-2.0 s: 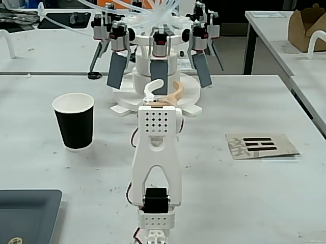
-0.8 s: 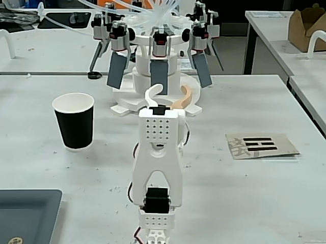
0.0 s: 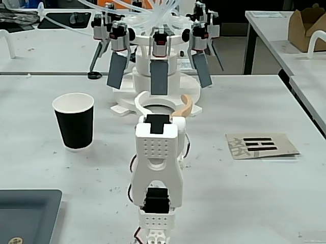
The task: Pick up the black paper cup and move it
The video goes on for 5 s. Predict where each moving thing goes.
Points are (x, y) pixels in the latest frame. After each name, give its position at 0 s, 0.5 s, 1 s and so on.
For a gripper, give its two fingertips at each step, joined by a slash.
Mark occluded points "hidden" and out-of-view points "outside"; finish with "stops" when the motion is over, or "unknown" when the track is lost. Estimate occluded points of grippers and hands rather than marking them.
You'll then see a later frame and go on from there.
white and tan robot gripper: (147, 94)/(183, 97) (127, 102)/(173, 104) (105, 112)/(160, 109) (77, 122)/(142, 110) (60, 120)/(125, 104) (55, 118)/(117, 101) (50, 120)/(112, 103) (45, 119)/(105, 103) (40, 118)/(99, 103) (34, 114)/(92, 101) (37, 117)/(91, 106)

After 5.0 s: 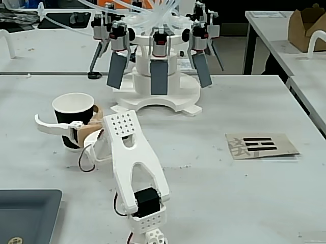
black paper cup: (74, 121) (74, 121) (77, 119) (80, 117) (83, 113) (91, 107) (100, 109) (113, 110) (132, 105) (151, 104) (161, 104)
white and tan robot gripper: (37, 117)/(91, 106) (45, 113)/(91, 106) (53, 110)/(91, 105) (60, 106)/(91, 103) (68, 102)/(93, 100) (76, 96)/(101, 94) (86, 97)/(111, 95) (98, 98)/(123, 97) (119, 92)/(143, 91) (141, 92)/(164, 92) (153, 92)/(176, 93)

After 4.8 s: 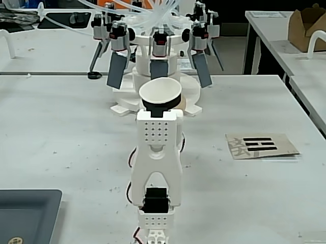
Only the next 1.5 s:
black paper cup: (160, 107) (161, 101) (162, 96) (162, 96)
white and tan robot gripper: (152, 94)/(176, 95) (153, 89)/(176, 89) (154, 84)/(176, 85) (154, 83)/(176, 84)

